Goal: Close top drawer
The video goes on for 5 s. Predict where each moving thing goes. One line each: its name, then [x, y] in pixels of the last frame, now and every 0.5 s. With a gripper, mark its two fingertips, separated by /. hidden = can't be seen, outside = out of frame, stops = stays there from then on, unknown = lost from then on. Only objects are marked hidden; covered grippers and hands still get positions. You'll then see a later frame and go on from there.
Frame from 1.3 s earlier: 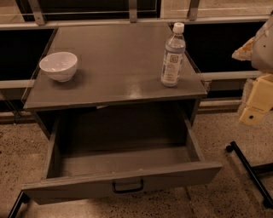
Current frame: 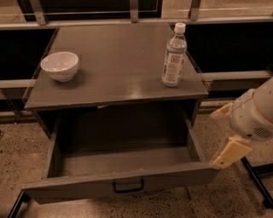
grey top drawer: [123, 152] [123, 152] [123, 152] [123, 152] [123, 152] [123, 148] [122, 140] [121, 138] stops
robot gripper with yellow fingers: [211, 115]/[212, 166] [205, 144]/[206, 160] [201, 159]/[202, 164] [190, 172]/[191, 179] [168, 195]/[168, 202] [159, 182]/[159, 196] [156, 178]/[157, 192] [156, 182]/[156, 197] [157, 164]/[159, 216] [153, 166]/[154, 187] [151, 166]/[152, 174]

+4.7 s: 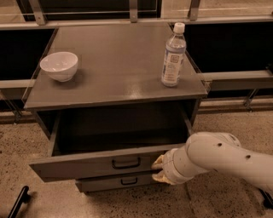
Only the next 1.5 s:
grey top drawer: [121, 138] [120, 136] [120, 132] [119, 124]
robot gripper with yellow fingers: [152, 167]/[152, 176] [151, 166]/[151, 172] [147, 155]/[148, 175] [149, 140]/[154, 185]

